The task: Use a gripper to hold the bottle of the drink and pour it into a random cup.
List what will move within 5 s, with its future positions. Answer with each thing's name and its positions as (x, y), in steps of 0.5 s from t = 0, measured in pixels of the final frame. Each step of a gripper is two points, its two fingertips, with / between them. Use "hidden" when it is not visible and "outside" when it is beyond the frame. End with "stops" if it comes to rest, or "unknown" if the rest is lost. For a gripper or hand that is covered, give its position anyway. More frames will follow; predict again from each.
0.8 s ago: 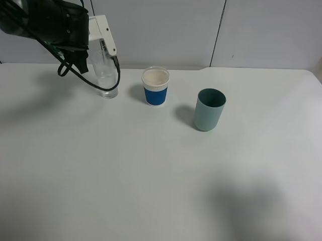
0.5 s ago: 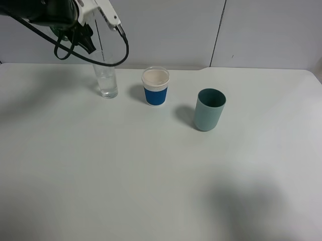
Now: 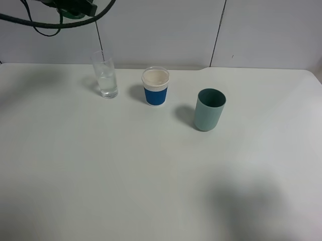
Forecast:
clear plastic bottle with green label: (67, 2) (46, 15) (24, 36) (25, 67) (39, 84) (50, 96) (53, 97) (56, 100) (57, 100) stops
black robot gripper: (94, 11)/(70, 1) (66, 11)/(43, 8) (42, 35)/(21, 29) (44, 69)/(22, 64) (60, 91)/(39, 83) (69, 104)/(50, 93) (72, 106)/(53, 94) (74, 109)/(55, 97) (75, 109)/(56, 98) (76, 111)/(53, 97) (76, 112)/(50, 96)

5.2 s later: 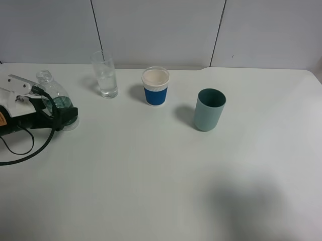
black robot gripper: (76, 112)/(49, 95) (51, 96)/(23, 82) (29, 83)/(1, 71) outside outside outside outside outside outside outside outside

